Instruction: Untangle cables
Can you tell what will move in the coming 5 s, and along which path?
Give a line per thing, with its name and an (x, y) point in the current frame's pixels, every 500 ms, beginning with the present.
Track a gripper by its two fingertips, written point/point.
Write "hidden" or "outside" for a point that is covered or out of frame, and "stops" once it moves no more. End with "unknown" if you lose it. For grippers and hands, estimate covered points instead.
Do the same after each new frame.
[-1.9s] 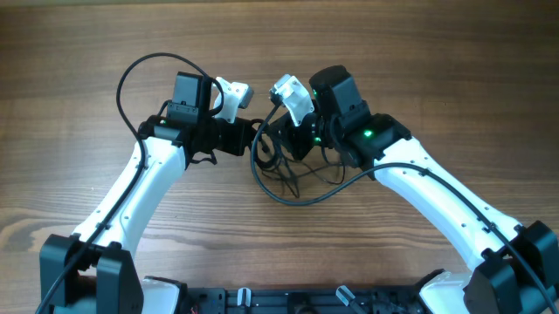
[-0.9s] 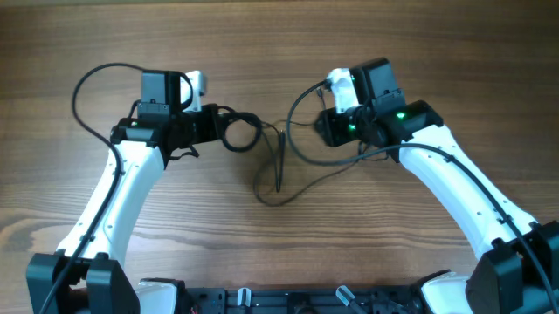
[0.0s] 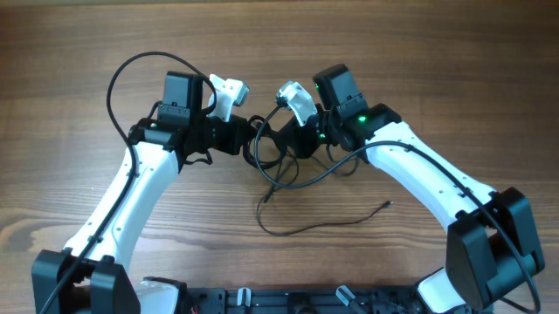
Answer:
thick black cable: (273, 155) (277, 140) (291, 143) (305, 145) (320, 147) (334, 148) (336, 147) (336, 148) (336, 148) (322, 134) (302, 118)
thin black cable with silver plug: (295, 194) (301, 177) (316, 180) (334, 181) (351, 180) (369, 179) (375, 179) (376, 179) (376, 179) (361, 167) (341, 147)
thin black USB cable: (266, 148) (259, 134) (265, 141) (279, 143) (294, 143) (308, 144) (312, 144) (313, 144) (311, 144) (290, 138) (268, 125)
robot's left gripper: (254, 130)/(254, 130) (207, 126)/(207, 126) (196, 132)/(196, 132) (133, 131)/(133, 131) (203, 125)/(213, 119) (217, 144)/(253, 130) (216, 144)/(252, 130) (217, 138)/(253, 123) (229, 142)/(261, 119) (230, 153)/(262, 127) (238, 127)/(261, 111)
robot's right gripper: (278, 137)/(278, 137) (341, 123)/(341, 123) (379, 137)/(379, 138) (441, 124)/(441, 125) (349, 114)/(386, 120) (347, 128)/(384, 143) (333, 94)/(372, 97) (312, 140)/(347, 144) (325, 126)/(348, 124) (317, 127)/(317, 127) (299, 65)/(299, 65)

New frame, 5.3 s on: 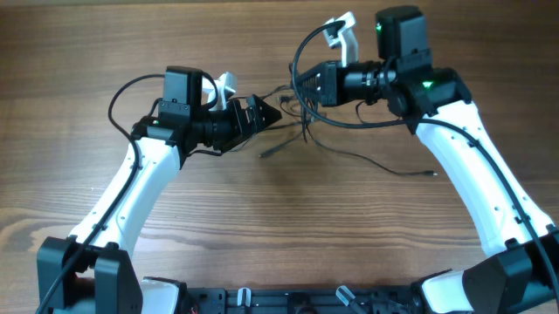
thick black cable: (297, 118) (293, 130) (294, 109) (304, 98) (326, 129) (325, 152) (315, 157) (310, 157) (310, 158) (309, 152) (337, 130)
thin black cable with silver plug: (336, 140) (331, 148) (319, 139) (258, 142) (244, 132) (248, 124) (249, 126) (247, 126) (246, 127) (240, 130) (218, 137)
thin black USB cable: (266, 118) (273, 133) (279, 120) (248, 132) (243, 131) (249, 131) (250, 135) (249, 137) (247, 138) (242, 143) (232, 149)
robot's left gripper: (253, 131)/(280, 115) (255, 116)/(284, 95) (272, 114)/(272, 114) (207, 151)/(207, 151) (181, 151)/(181, 150) (229, 109)/(229, 108) (222, 129)/(222, 129) (217, 132)/(217, 132) (212, 138)/(213, 138) (204, 154)/(205, 154) (177, 166)/(177, 166)
robot's right gripper: (291, 85)/(292, 85) (268, 95)/(268, 95) (268, 57)/(268, 57) (390, 26)/(390, 26) (502, 46)/(503, 47) (407, 71)/(410, 71) (363, 105)/(401, 122) (339, 147)/(362, 156) (338, 151)/(348, 155) (341, 160)/(341, 160) (405, 91)/(406, 91)

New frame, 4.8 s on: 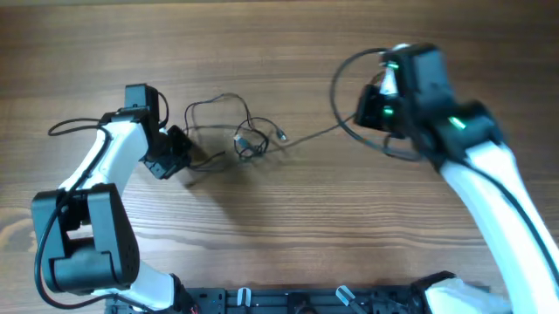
thick black cable: (306, 138) (400, 115) (367, 126) (348, 132) (348, 132) (348, 131) (343, 134) (356, 129) (353, 125) stops
thin black cable with silver plug: (231, 133) (190, 147) (187, 147) stops
thin black USB cable: (236, 147) (225, 153) (221, 149) stops
robot's left gripper: (187, 163)/(188, 162) (153, 176)/(153, 176) (149, 180)/(149, 180) stops
robot's right gripper: (366, 101)/(367, 101) (430, 89)/(430, 89) (392, 52)/(395, 52) (352, 105)/(371, 108) (343, 111)/(378, 120) (359, 111)/(361, 112) (350, 111)/(353, 111) (364, 95)/(368, 96) (363, 101)/(399, 115) (364, 114)/(402, 123) (352, 110)/(392, 108)

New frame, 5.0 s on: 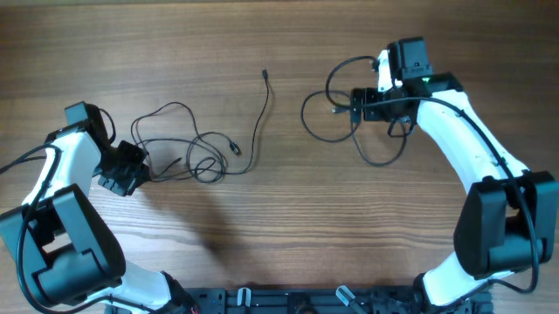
thick black cable: (353, 125) (353, 125) (353, 125) (354, 126) (354, 126) (357, 117) (361, 108) (402, 65) hidden (548, 167) (540, 171)
robot's right gripper: (352, 110)/(392, 108) (356, 123)/(395, 122) (348, 113)/(386, 112) (358, 122)/(396, 116) (357, 119)/(394, 115) (371, 115)/(371, 115) (369, 114)/(369, 114) (495, 26)/(495, 26) outside outside outside

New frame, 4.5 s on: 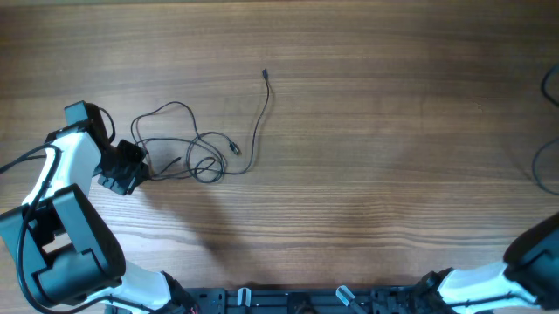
thick black cable: (548, 167) (540, 171) (535, 174) stops
thin black cable with silver plug: (185, 147) (186, 146) (201, 146) (274, 146) (293, 149) (288, 152) (288, 152) (287, 154) (286, 156) stops
thin black USB cable: (218, 147) (219, 147) (232, 147) (295, 149) (310, 153) (306, 155) (306, 155) (304, 156) stops
robot's left gripper: (148, 177)/(148, 177) (149, 177)/(149, 176) (167, 164)/(167, 164) (258, 151)/(269, 146) (199, 165)/(230, 141) (206, 152)/(236, 127) (209, 151)/(239, 127) (210, 153)/(238, 125) (210, 152)/(237, 133) (224, 148)/(246, 141) (228, 151)/(241, 149)
robot's right gripper: outside outside outside (401, 79)/(430, 99) (327, 126)/(360, 134) (315, 130)/(342, 136) (313, 112)/(333, 112) (308, 114)/(309, 114) (314, 105)/(314, 105) (313, 112)/(313, 112) (313, 116)/(313, 116)

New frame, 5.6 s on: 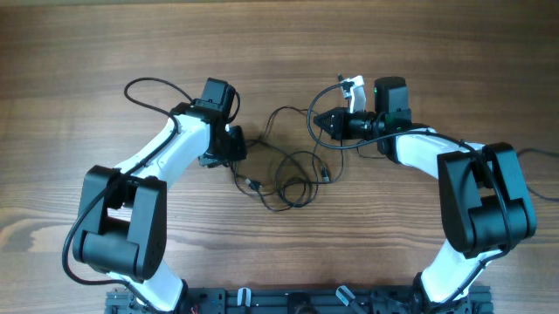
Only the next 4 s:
thin black cable with silver plug: (289, 159) (290, 159) (290, 159) (291, 159) (289, 157) (327, 137) (411, 126) (466, 114) (480, 78)
thin black USB cable: (300, 160) (301, 160) (301, 160) (302, 161) (299, 159) (285, 148) (245, 143) (211, 140) (221, 129)
robot's left gripper: (226, 159)/(242, 155) (236, 162)/(248, 158) (233, 160)/(245, 157) (237, 166)/(251, 163) (248, 161)/(248, 161) (204, 154)/(204, 154) (159, 159)/(159, 159) (127, 178)/(128, 178) (162, 164)/(162, 164)
robot's right gripper: (315, 120)/(315, 120) (316, 122)/(316, 122) (316, 123)/(316, 123) (316, 123)/(316, 123) (316, 124)/(317, 124) (382, 61)/(383, 61) (535, 88)/(535, 88) (529, 77)/(529, 77) outside

